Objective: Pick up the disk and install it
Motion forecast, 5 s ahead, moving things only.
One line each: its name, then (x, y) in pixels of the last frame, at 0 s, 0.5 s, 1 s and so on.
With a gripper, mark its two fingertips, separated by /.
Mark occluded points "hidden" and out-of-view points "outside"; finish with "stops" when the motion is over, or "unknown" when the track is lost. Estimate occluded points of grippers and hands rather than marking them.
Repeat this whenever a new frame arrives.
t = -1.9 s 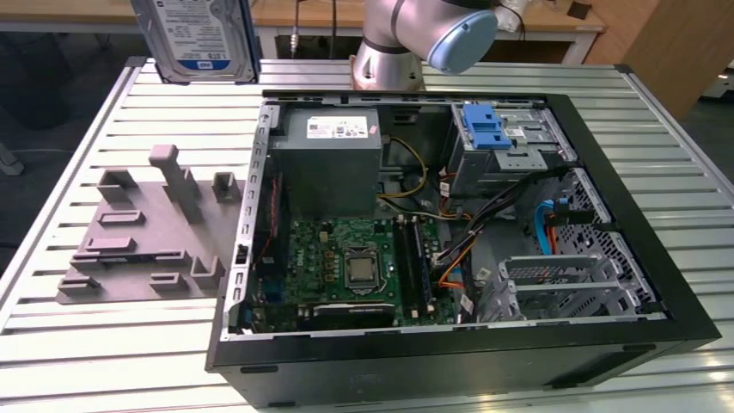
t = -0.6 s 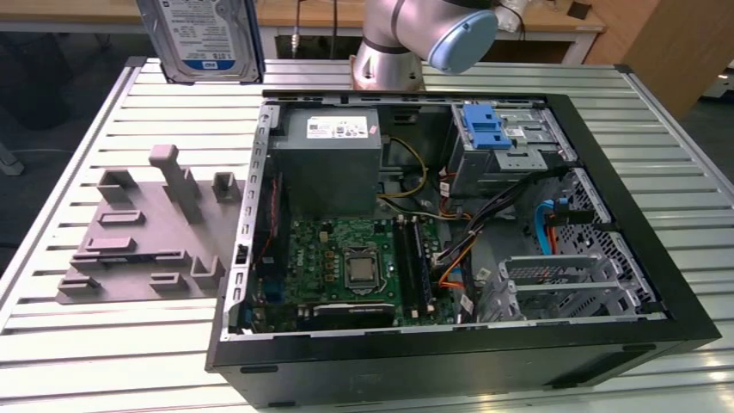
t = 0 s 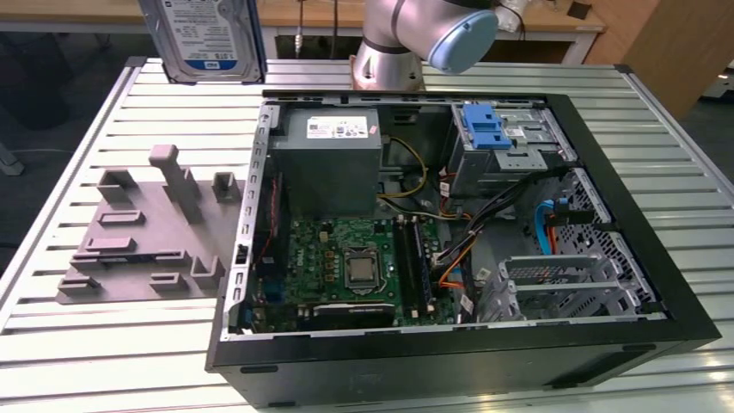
hard disk in blue caddy: (203, 21) (205, 21) (207, 21) (210, 21) (211, 24) (215, 28) (221, 34) (227, 41) (234, 48) (241, 55) (252, 63)
gripper: outside outside outside outside outside outside outside outside outside/(187, 4) (193, 3)/(186, 18) (194, 17)/(187, 33)

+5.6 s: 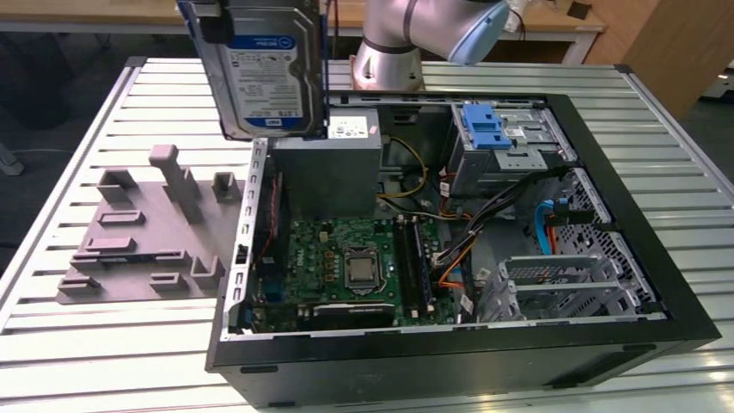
hard disk in blue caddy: (264, 73) (296, 75) (320, 76) (341, 78) (350, 84) (362, 89) (378, 93) (393, 98) (409, 102) (421, 110) (425, 123)
gripper: (223, 23)/(217, 39) (251, 26)/(247, 42) (277, 29)/(275, 46) (302, 32)/(300, 48) (314, 37)/(314, 54) (317, 48)/(317, 66) (333, 55)/(333, 73) (359, 58)/(361, 76) (379, 60)/(381, 78) (381, 63)/(384, 81) (384, 76)/(387, 96)

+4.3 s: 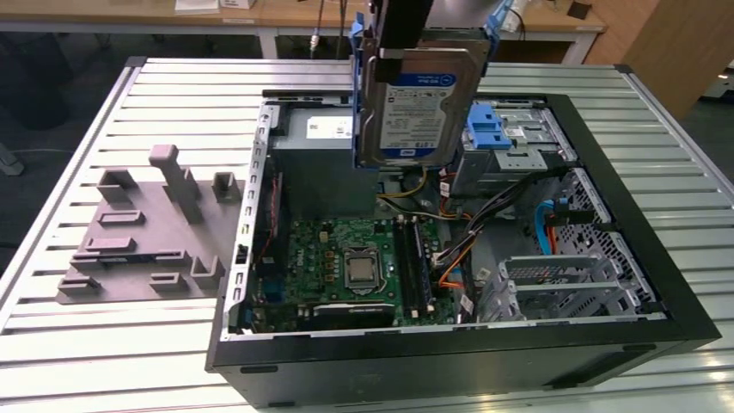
hard disk in blue caddy: (419, 104) (424, 118) (428, 131) (436, 142) (454, 149) (462, 165) (476, 176) (493, 182) (501, 196) (517, 207) (535, 210)
gripper: (379, 60)/(382, 78) (383, 70)/(386, 89) (385, 85)/(389, 106) (396, 95)/(400, 117) (417, 101)/(422, 124) (423, 118)/(428, 142) (427, 133)/(433, 158) (454, 137)/(461, 163) (462, 150)/(470, 177) (473, 166)/(482, 195) (500, 170)/(510, 198)

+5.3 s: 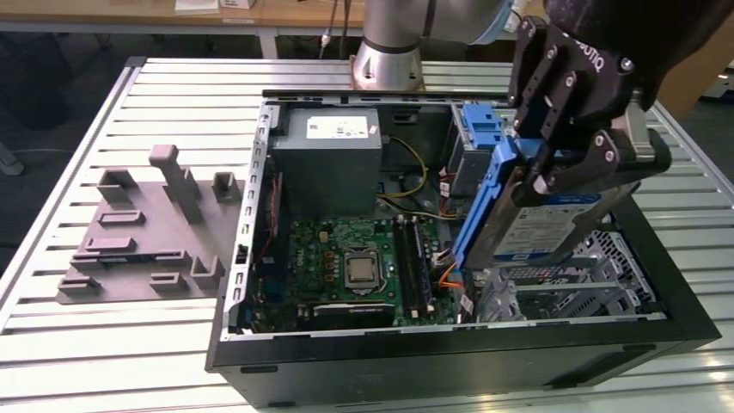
hard disk in blue caddy: (544, 211) (555, 211) (562, 211) (568, 211) (575, 211) (581, 212) (592, 218) (601, 222) (610, 223) (607, 226) (604, 229)
gripper: (509, 172)/(520, 200) (525, 173)/(537, 200) (530, 173)/(542, 200) (541, 172)/(553, 200) (545, 172)/(557, 200) (551, 173)/(564, 200) (561, 178)/(575, 206) (576, 183)/(591, 211) (586, 184)/(601, 212) (583, 188)/(598, 215) (581, 191)/(595, 219)

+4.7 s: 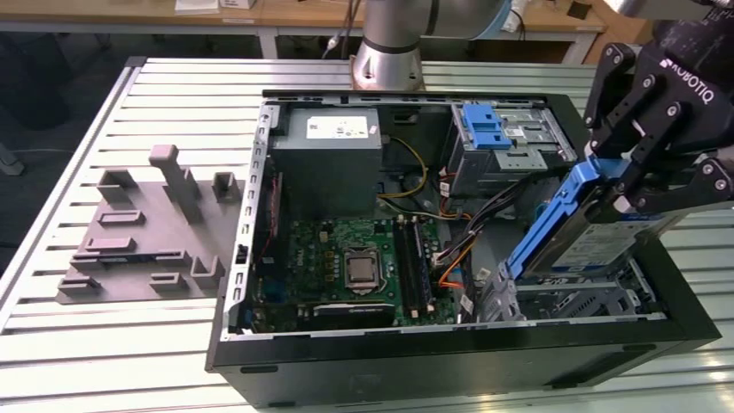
hard disk in blue caddy: (606, 227) (603, 230) (600, 232) (598, 234) (595, 236) (593, 238) (591, 240) (588, 243) (585, 247) (580, 251) (573, 260)
gripper: (582, 189)/(597, 217) (580, 192)/(594, 220) (578, 195)/(591, 222) (576, 197)/(590, 224) (574, 197)/(587, 225) (571, 199)/(585, 226) (567, 205)/(580, 232) (565, 209)/(578, 236) (563, 213)/(575, 240) (559, 218)/(572, 245) (556, 224)/(567, 250)

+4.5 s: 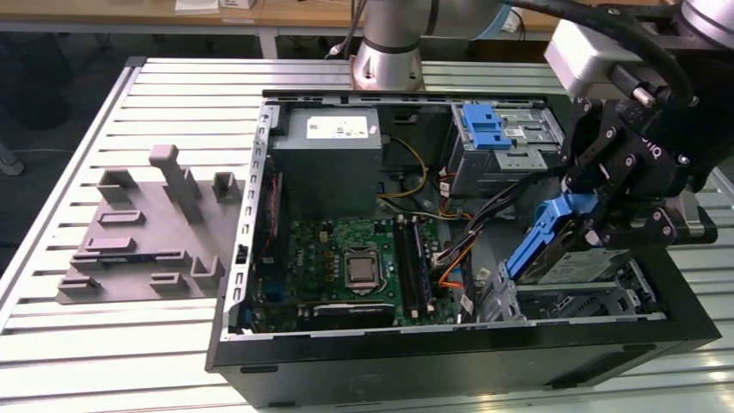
hard disk in blue caddy: (580, 251) (573, 260) (566, 269) (558, 279) (551, 288) stops
gripper: (559, 218)/(572, 245) (556, 224)/(567, 250) (552, 224)/(566, 258) (548, 231)/(561, 263) (547, 245)/(553, 260) (547, 255)/(548, 255) (547, 255)/(547, 256) (547, 255)/(547, 256) (547, 255)/(548, 256) (556, 255)/(557, 256) (559, 255)/(559, 256)

